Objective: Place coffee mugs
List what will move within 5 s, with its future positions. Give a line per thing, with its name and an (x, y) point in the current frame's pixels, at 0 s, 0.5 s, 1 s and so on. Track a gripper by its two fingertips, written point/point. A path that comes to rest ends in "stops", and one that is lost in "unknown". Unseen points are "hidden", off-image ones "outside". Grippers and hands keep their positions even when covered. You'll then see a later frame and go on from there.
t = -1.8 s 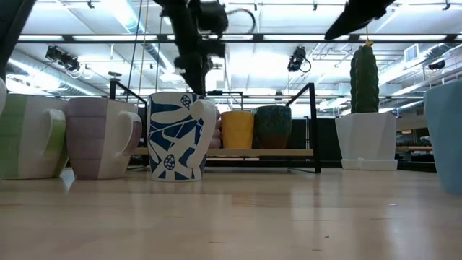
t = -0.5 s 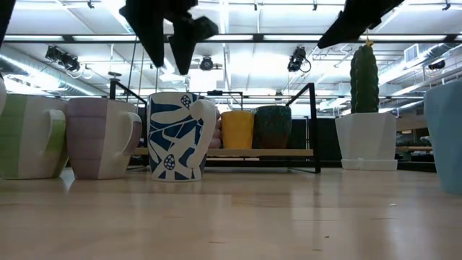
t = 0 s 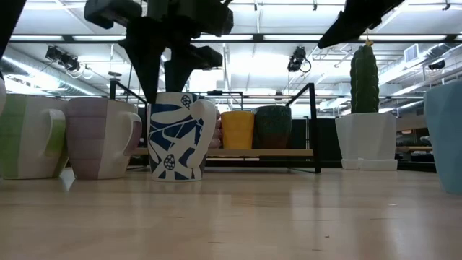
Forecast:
blue and white floral mug: (180, 136) (205, 138) (222, 135) (226, 138) (226, 138) (228, 138) (223, 138) (223, 138) (220, 130) (187, 89) (167, 108)
robot's left gripper: (177, 105)/(159, 101) (194, 104)/(193, 104) (227, 99)/(228, 98) (237, 97)/(236, 90) (203, 99)/(186, 99) (217, 108)/(199, 110) (212, 125)/(194, 127) (212, 125)/(197, 127) (197, 120)/(194, 121) (174, 72)/(173, 71) (169, 94)/(169, 93)

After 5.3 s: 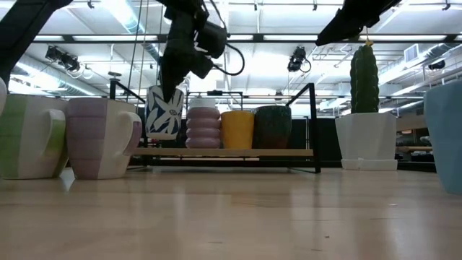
blue and white floral mug: (164, 113) (163, 118) (166, 123) (165, 126) stops
robot's left gripper: (166, 101)/(167, 100) (166, 107)/(166, 107) (169, 113)/(169, 112) (169, 118)/(170, 118) (169, 118)/(170, 116) (162, 109)/(163, 107) (182, 74)/(179, 66) (152, 86)/(153, 80) (141, 88)/(146, 87) (128, 81)/(131, 80) (106, 105)/(109, 105)

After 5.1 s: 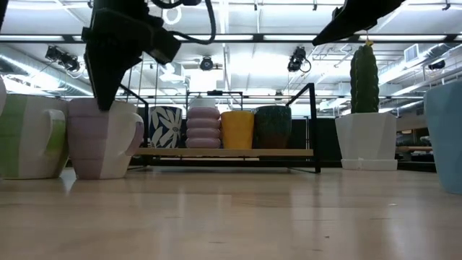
purple and white mug: (105, 138) (115, 139) (142, 103) (154, 111) (154, 115) (158, 116) (159, 119) (157, 121) (156, 122) stops
robot's left gripper: (105, 108)/(108, 108) (115, 115)/(114, 114) (131, 80)/(130, 80) (145, 93)/(143, 93) (145, 98)/(144, 97) (153, 98)/(151, 98) (152, 104)/(151, 104) (150, 105)/(143, 103) (172, 85)/(168, 83) (183, 102)/(179, 104) (186, 95)/(181, 96)

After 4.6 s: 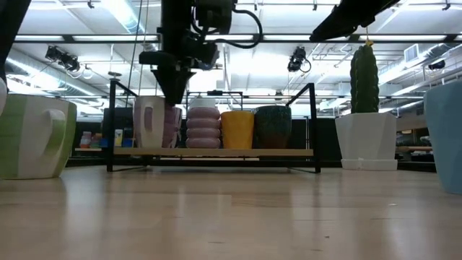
light blue mug: (455, 136) (455, 136) (455, 136) (455, 136) (455, 136) (455, 136) (457, 128) (459, 119) (461, 112) hidden hidden
robot's left gripper: (180, 103)/(175, 105) (194, 86)/(190, 86) (215, 71)/(211, 67) (221, 116)/(217, 116) (213, 119)/(210, 118) (212, 94)/(210, 86) (211, 86)/(209, 77) (212, 88)/(210, 79) (211, 87)/(208, 78) (207, 88)/(204, 79) (206, 88)/(203, 80)
robot's right gripper: (314, 34)/(310, 39) (314, 35)/(311, 40) (331, 58)/(323, 65) (386, 73)/(364, 83) outside/(428, 78) outside (442, 80)/(414, 85) (447, 124)/(423, 129) outside outside outside

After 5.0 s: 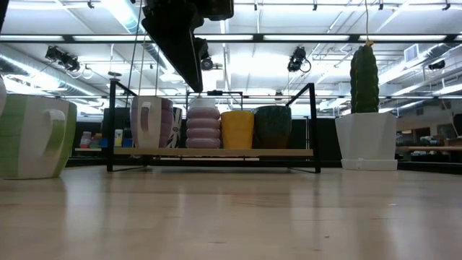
light blue mug: hidden hidden hidden hidden hidden hidden (270, 104) (268, 118) (274, 126) stops
robot's left gripper: (206, 88)/(203, 80) (206, 88)/(203, 80) (201, 90)/(197, 82) (201, 90)/(196, 82) (212, 76)/(206, 68) (196, 30)/(190, 22) (180, 21)/(176, 14) (165, 25)/(161, 19) (162, 25)/(158, 18) stops
robot's right gripper: outside outside outside outside outside (315, 73)/(313, 74) (279, 97)/(278, 97) (279, 112)/(277, 112) (284, 122)/(281, 122) (288, 110)/(281, 110) (277, 70)/(270, 72)

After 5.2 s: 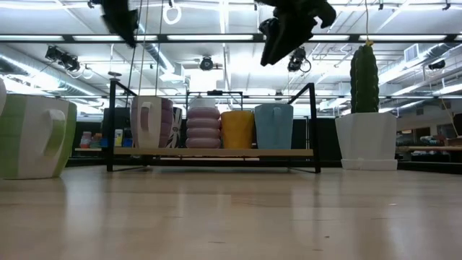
green and white mug: (34, 136) (34, 136) (39, 135) (44, 134) (48, 132) (152, 77) (206, 79) (198, 108) (192, 122) stops
robot's left gripper: (141, 44)/(139, 34) (100, 59)/(104, 47) (69, 88)/(76, 87) (55, 115)/(60, 119) (63, 118)/(63, 118) (163, 47)/(163, 45) (215, 54)/(216, 53) (205, 100)/(206, 99) (198, 111)/(198, 110) (195, 111)/(197, 109) (202, 67)/(202, 58)
robot's right gripper: (272, 63)/(265, 65) (281, 52)/(272, 54) (285, 48)/(275, 51) (294, 40)/(282, 44) (313, 54)/(302, 57) (332, 42)/(325, 49) (341, 45)/(335, 53) (344, 40)/(337, 49) stops

